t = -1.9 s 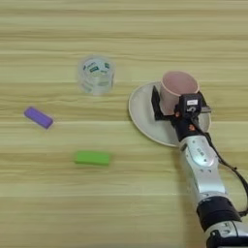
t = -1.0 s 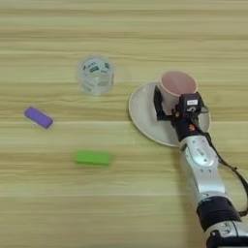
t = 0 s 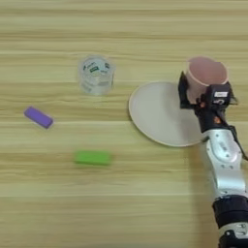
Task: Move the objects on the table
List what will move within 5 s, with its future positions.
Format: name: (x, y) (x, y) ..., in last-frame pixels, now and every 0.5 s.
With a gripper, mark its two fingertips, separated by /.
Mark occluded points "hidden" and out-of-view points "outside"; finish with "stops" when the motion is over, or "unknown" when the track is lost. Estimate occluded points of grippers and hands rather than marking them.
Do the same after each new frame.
pink cup: (206, 80) (242, 83) (242, 94) (241, 94) (240, 94) (239, 93) (238, 95) (241, 95) stops
round beige plate: (170, 114) (170, 114) (170, 114) (170, 114) (170, 114) (170, 114) (170, 114) (186, 106) (184, 112) (185, 116) (186, 120)
black robot gripper: (183, 71)/(224, 75) (223, 71)/(246, 78) (223, 83)/(246, 88) (221, 82)/(246, 87) (219, 80)/(246, 86) (218, 79)/(246, 85) (215, 90)/(246, 95) (214, 106)/(246, 110) (215, 107)/(246, 112) (206, 109)/(246, 114) (196, 110)/(238, 115)

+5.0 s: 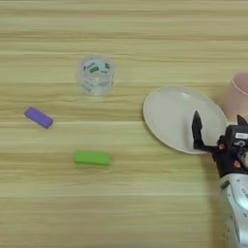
round beige plate: (186, 120) (185, 119) (181, 116) (171, 114) (157, 111) (149, 109) stops
black robot gripper: (196, 110)/(238, 115) (204, 114)/(233, 129) (189, 112)/(214, 124) (177, 113)/(201, 122) (167, 112)/(194, 117) (163, 107)/(195, 107) (158, 110)/(191, 101) (133, 133)/(162, 112) (109, 155)/(133, 122) (104, 171)/(123, 133) (100, 174)/(118, 137)

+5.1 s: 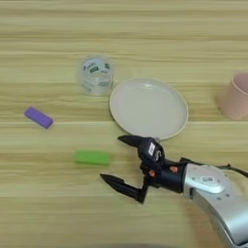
green rectangular block: (93, 158) (93, 158) (93, 158) (93, 158) (93, 158) (92, 154) (94, 144) (112, 103) (149, 76) (155, 88) (151, 91)
black robot gripper: (100, 174)/(118, 138) (96, 177)/(114, 142) (93, 176)/(110, 141) (92, 173)/(107, 143) (95, 168)/(104, 148) (96, 164)/(103, 151) (99, 155)/(106, 143) (115, 114)/(124, 105) (148, 86)/(159, 81) (155, 96)/(165, 92) (150, 99)/(162, 95)

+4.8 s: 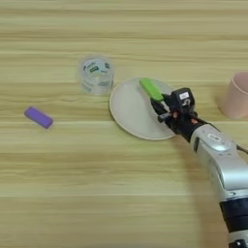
green rectangular block: (152, 90) (150, 95) (148, 99) (147, 102) (147, 102) (147, 102) (147, 102) (147, 102) (147, 102) hidden (147, 102)
black robot gripper: (151, 98)/(162, 94) (148, 102)/(162, 95) (145, 105)/(163, 97) (140, 96)/(163, 85) (132, 76)/(161, 59) (119, 74)/(147, 58) (106, 73)/(134, 57) (94, 66)/(122, 51) (82, 59)/(111, 44) (76, 80)/(102, 62) (73, 83)/(96, 70)

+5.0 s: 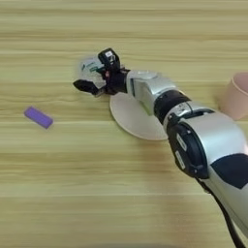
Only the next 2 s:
clear tape roll: (95, 74) (92, 77) (90, 80) (89, 82) (90, 84)
black robot gripper: (73, 83)/(96, 70) (71, 89)/(92, 76) (69, 94)/(88, 81) (67, 93)/(86, 79) (67, 82)/(86, 67)

